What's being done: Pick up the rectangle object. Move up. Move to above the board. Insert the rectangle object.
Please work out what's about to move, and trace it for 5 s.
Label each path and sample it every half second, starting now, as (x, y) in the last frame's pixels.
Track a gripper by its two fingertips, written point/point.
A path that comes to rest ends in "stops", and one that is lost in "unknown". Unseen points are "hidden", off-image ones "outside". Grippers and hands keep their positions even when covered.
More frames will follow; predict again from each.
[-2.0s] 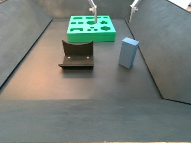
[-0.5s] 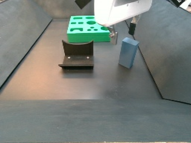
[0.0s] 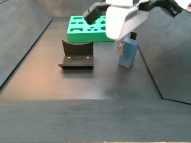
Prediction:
blue rectangular block: (129, 53) (128, 54) (128, 54) (128, 52) (130, 43) (135, 31) (142, 13) (140, 4) hidden hidden hidden
gripper: (121, 54)/(131, 44) (123, 54)/(127, 50) (123, 53)/(127, 49) (124, 54)/(128, 50) (125, 44)/(130, 40) (130, 32)/(135, 28) (137, 11)/(142, 6) outside outside outside outside

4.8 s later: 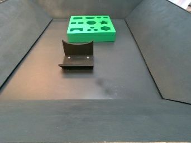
blue rectangular block: hidden hidden hidden hidden hidden hidden hidden (76, 0) (75, 1) (73, 1) (72, 2)
gripper: outside outside outside outside outside outside outside outside outside (74, 2)/(73, 3) outside/(72, 1)

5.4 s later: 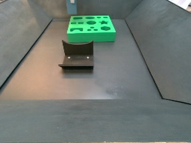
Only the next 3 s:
blue rectangular block: (71, 3) (73, 6) (76, 7) (77, 8) (77, 8) (77, 9) (78, 11)
gripper: (72, 1)/(72, 2) (73, 5)/(73, 7) (77, 5)/(77, 7) (78, 6)/(78, 8) (78, 6)/(78, 8) (78, 6)/(78, 8) (79, 10)/(79, 12)

